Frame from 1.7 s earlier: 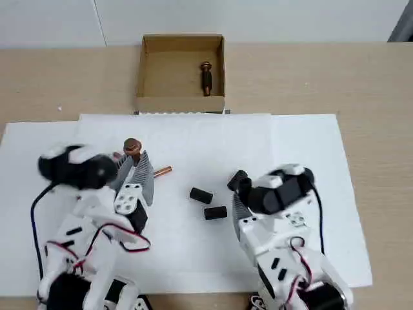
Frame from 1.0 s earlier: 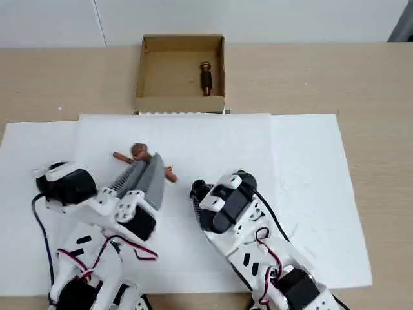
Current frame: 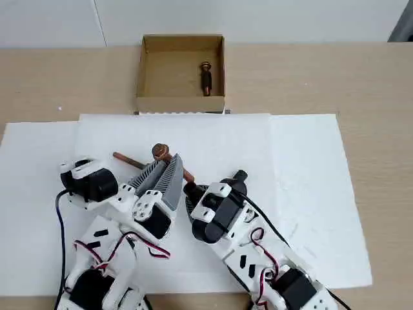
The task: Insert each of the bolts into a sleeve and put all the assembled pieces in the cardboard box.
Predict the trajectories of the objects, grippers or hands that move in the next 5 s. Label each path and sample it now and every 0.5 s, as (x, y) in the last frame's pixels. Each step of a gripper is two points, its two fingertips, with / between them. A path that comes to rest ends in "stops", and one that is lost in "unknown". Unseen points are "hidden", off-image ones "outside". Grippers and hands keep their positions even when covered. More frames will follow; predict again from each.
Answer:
copper bolt: (174, 164) (172, 168) (177, 172) (182, 182) (191, 193) (198, 196) (217, 181) (242, 170) hidden hidden hidden
black sleeve: (195, 193) (195, 193) (195, 193) (197, 194) (197, 195) (198, 195) (216, 181) (241, 171) hidden (219, 75) hidden
left gripper: (162, 160)/(177, 154) (160, 163)/(175, 158) (166, 167)/(180, 163) (172, 177)/(186, 173) (176, 182)/(196, 186) (162, 170)/(192, 177) (126, 166)/(144, 169) (107, 178)/(115, 180) (106, 184)/(115, 186) stops
right gripper: (187, 198)/(203, 186) (187, 198)/(203, 186) (188, 198)/(204, 186) (188, 198)/(200, 184) (187, 197)/(197, 182) (185, 196)/(197, 181) (205, 185)/(219, 173) (230, 176)/(248, 168) (232, 139)/(250, 133) (209, 79)/(224, 74) (196, 78)/(210, 71)

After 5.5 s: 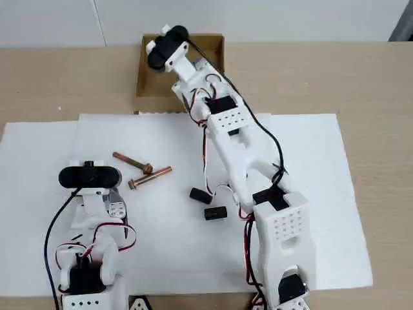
left gripper: (106, 184)/(115, 186) (106, 184)/(115, 186) (106, 184)/(115, 186) (106, 184)/(115, 186) (106, 184)/(115, 186) (106, 184)/(115, 186) (106, 184)/(115, 186) (106, 184)/(115, 186) (106, 184)/(115, 186) (104, 185)/(112, 187) (86, 179)/(94, 181)
right gripper: (191, 75)/(203, 65) (185, 77)/(199, 62) (190, 92)/(210, 81) (192, 132)/(213, 121) (196, 169)/(212, 157) (196, 189)/(209, 174) (196, 200)/(207, 187) (198, 198)/(206, 186) (209, 183)/(218, 172) (242, 179)/(254, 169) (273, 202)/(287, 193)

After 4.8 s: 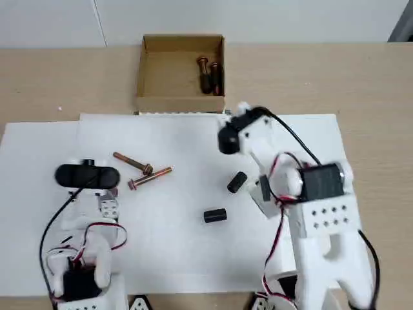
copper bolt: (96, 192) (96, 192) (96, 192) (96, 192) (96, 192) (99, 190) (110, 180) (121, 170) (128, 164) hidden hidden
black sleeve: hidden hidden hidden hidden hidden hidden hidden hidden (286, 194) (299, 185) (273, 176)
left gripper: (100, 187)/(108, 189) (65, 168)/(74, 169) (66, 166)/(76, 176) (79, 177)/(86, 196) (91, 183)/(94, 201) (100, 185)/(101, 195) (110, 174)/(114, 185) (121, 164)/(126, 175) (134, 162)/(143, 170) (143, 168)/(156, 172) (140, 172)/(156, 170)
right gripper: (270, 198)/(283, 189) (279, 208)/(292, 199) (279, 208)/(292, 199) (278, 211)/(292, 202) (277, 211)/(290, 202) (276, 208)/(289, 200) (273, 206)/(287, 198) (271, 205)/(286, 196) (280, 200)/(295, 194) (290, 188)/(307, 187) (264, 178)/(281, 176)

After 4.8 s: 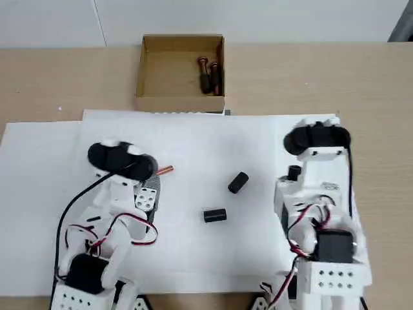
copper bolt: hidden (145, 175) (149, 168) (153, 161) (160, 163) (165, 165) (174, 176) (184, 186) (187, 189) hidden hidden
black sleeve: (294, 176) (241, 177) (218, 179) (194, 181) (191, 182) (187, 183) hidden hidden hidden hidden hidden
left gripper: (142, 170)/(157, 171) (138, 174)/(154, 169) (138, 165)/(153, 159) (139, 157)/(152, 149) (146, 158)/(160, 150) (151, 160)/(164, 152) (160, 171)/(174, 164) (167, 179)/(182, 175) (162, 171)/(180, 169) (140, 161)/(156, 161) (117, 165)/(124, 167)
right gripper: (285, 178)/(302, 178) (234, 179)/(250, 173) (211, 183)/(226, 175) (188, 187)/(202, 176) (184, 188)/(198, 177) (181, 189)/(194, 178) (179, 191)/(192, 179) (179, 191)/(192, 179) (179, 191)/(192, 179) (193, 184)/(206, 174) (219, 162)/(235, 155)

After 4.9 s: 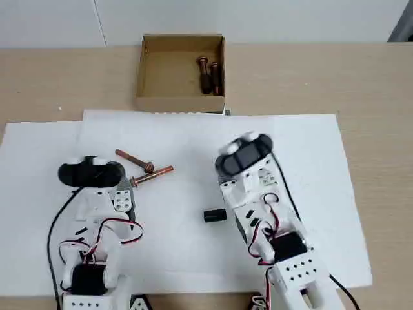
copper bolt: hidden (225, 112) (207, 81) hidden hidden hidden hidden hidden (196, 83) stops
black sleeve: hidden (223, 111) (206, 79) hidden hidden hidden hidden hidden (196, 80) stops
left gripper: (116, 164)/(123, 166) (122, 168)/(129, 169) stops
right gripper: (220, 172)/(236, 163) (216, 125)/(233, 119) (199, 84)/(214, 77) (195, 80)/(208, 71) (191, 78)/(205, 66) (190, 74)/(208, 61) (200, 93)/(220, 83) (213, 128)/(235, 123) (227, 162)/(249, 163) (225, 179)/(248, 183) (221, 181)/(246, 185)

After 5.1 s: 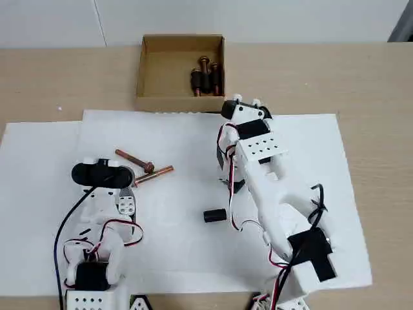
black sleeve: (238, 183) (238, 183) (237, 182) (235, 176) hidden hidden (270, 200) (269, 196) (268, 198) stops
left gripper: (124, 168)/(131, 169) (124, 168)/(131, 169) (124, 168)/(131, 169) (124, 168)/(131, 169) (123, 168)/(131, 170) (123, 168)/(130, 170) (111, 162)/(120, 165) (115, 162)/(123, 175) (124, 158)/(127, 176) (132, 155)/(130, 173) (136, 159)/(134, 169)
right gripper: (221, 181)/(246, 185) (216, 180)/(245, 185) (225, 179)/(244, 184) (226, 173)/(242, 178) (236, 175)/(253, 179) (256, 184)/(273, 187) (260, 197)/(278, 200) (259, 196)/(278, 200) (258, 198)/(277, 202) stops

